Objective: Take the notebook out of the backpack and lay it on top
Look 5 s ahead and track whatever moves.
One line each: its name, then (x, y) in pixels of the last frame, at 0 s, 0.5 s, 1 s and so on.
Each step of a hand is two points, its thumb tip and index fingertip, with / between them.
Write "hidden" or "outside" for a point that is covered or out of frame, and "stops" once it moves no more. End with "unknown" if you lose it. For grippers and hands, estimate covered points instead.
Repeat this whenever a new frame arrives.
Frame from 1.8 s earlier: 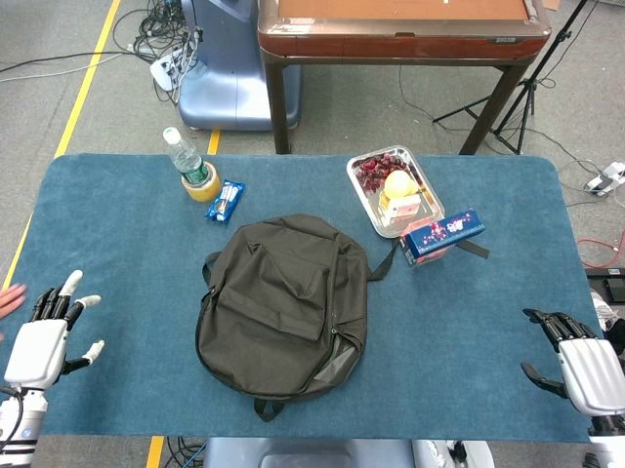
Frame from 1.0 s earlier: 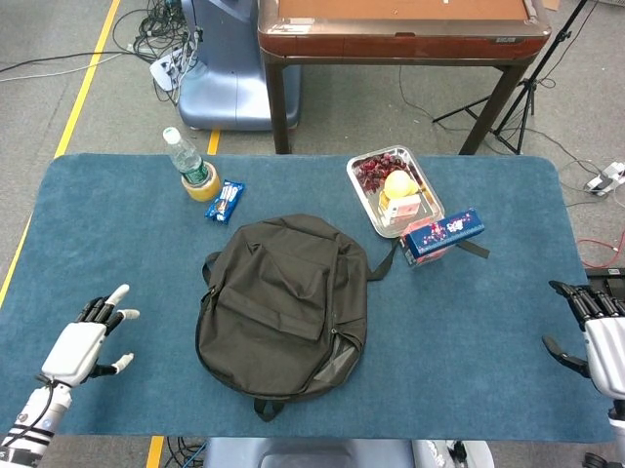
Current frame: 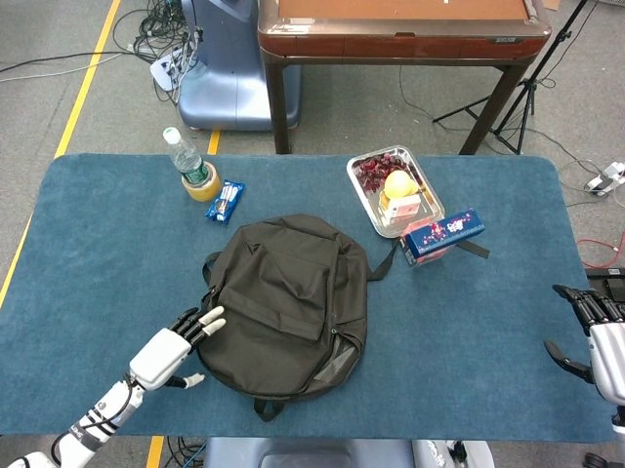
left robot hand: (203, 376)/(225, 322) (210, 378)/(229, 322) (230, 371)/(245, 335) (240, 347)/(257, 316) (250, 323)/(267, 295) (259, 298)/(273, 268) (260, 292)/(273, 261) (257, 291)/(271, 259) (255, 290)/(269, 258) stops
right robot hand: (546, 342)/(553, 286) (546, 342)/(553, 286) (551, 344)/(560, 289) (515, 354)/(512, 300) (473, 370)/(457, 318) (408, 406)/(378, 360) (356, 409)/(325, 369) (327, 390)/(296, 357) (313, 374)/(283, 347) (305, 369)/(275, 345) (307, 364)/(280, 341)

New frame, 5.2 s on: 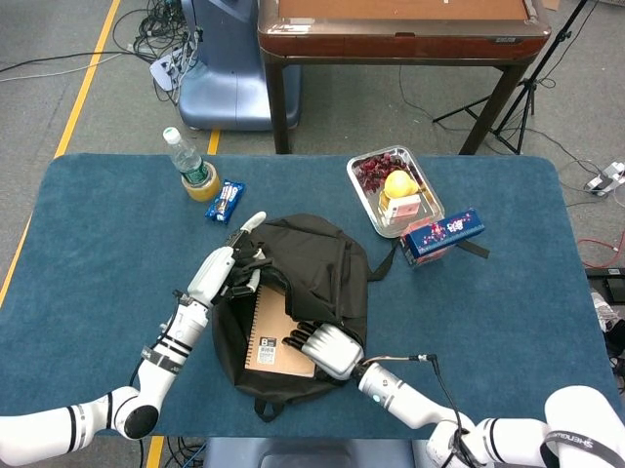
tan spiral notebook: (284, 331) (282, 328) (278, 320) (272, 313) (272, 314) (277, 328) (277, 340) (286, 342) (289, 348) (283, 358) (297, 349)
right robot hand: (309, 363)/(283, 340) (298, 356)/(277, 335) (286, 349)/(266, 333) (279, 343)/(264, 334) (279, 340)/(266, 333) (280, 346)/(267, 335) (292, 353)/(282, 341) (298, 345)/(288, 331) (306, 330)/(297, 316) (315, 323)/(306, 309) (340, 315)/(332, 301)

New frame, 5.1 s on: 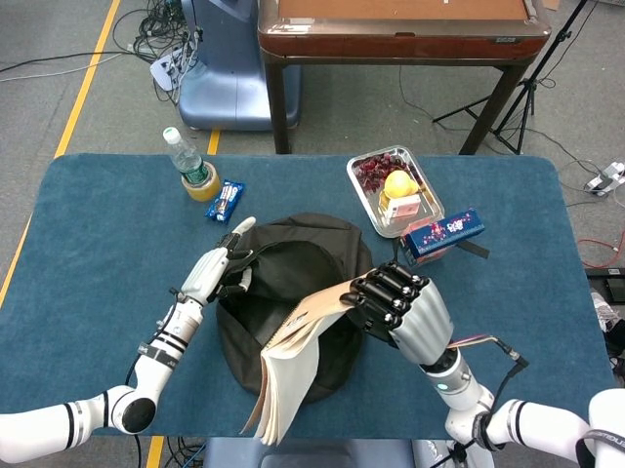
tan spiral notebook: (303, 344) (329, 313) (338, 301) (347, 297) (340, 300) (323, 306) (321, 299) (332, 284) (331, 284) (308, 284) (279, 292)
left robot hand: (244, 288)/(254, 257) (241, 288)/(251, 257) (245, 296)/(257, 239) (220, 301)/(223, 232) (197, 303)/(193, 233) (219, 318)/(217, 251) (229, 316)/(228, 250) (224, 309)/(223, 241) (221, 307)/(220, 238) (221, 310)/(221, 242) (214, 305)/(213, 237)
right robot hand: (349, 312)/(341, 298) (391, 283)/(385, 268) (405, 263)/(400, 249) (424, 255)/(418, 243) (415, 259)/(410, 247) (374, 271)/(366, 258) (370, 271)/(360, 256) (388, 258)/(378, 241) (375, 265)/(362, 249) (343, 278)/(325, 261) (338, 278)/(315, 251)

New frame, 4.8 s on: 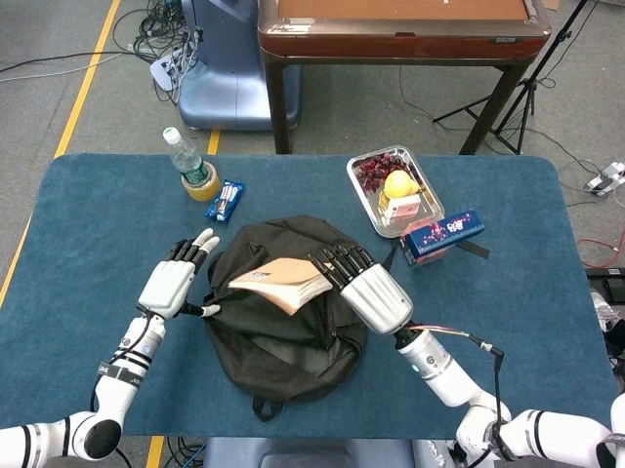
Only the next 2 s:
tan spiral notebook: (286, 283) (271, 301) stops
left robot hand: (219, 308)/(218, 240) (204, 301)/(200, 232) (166, 294)/(153, 225) (113, 303)/(88, 233) (99, 335)/(79, 268)
right robot hand: (331, 281)/(310, 256) (356, 278)/(332, 242) (414, 292)/(390, 241) (468, 312)/(460, 284) (502, 343)/(502, 329)

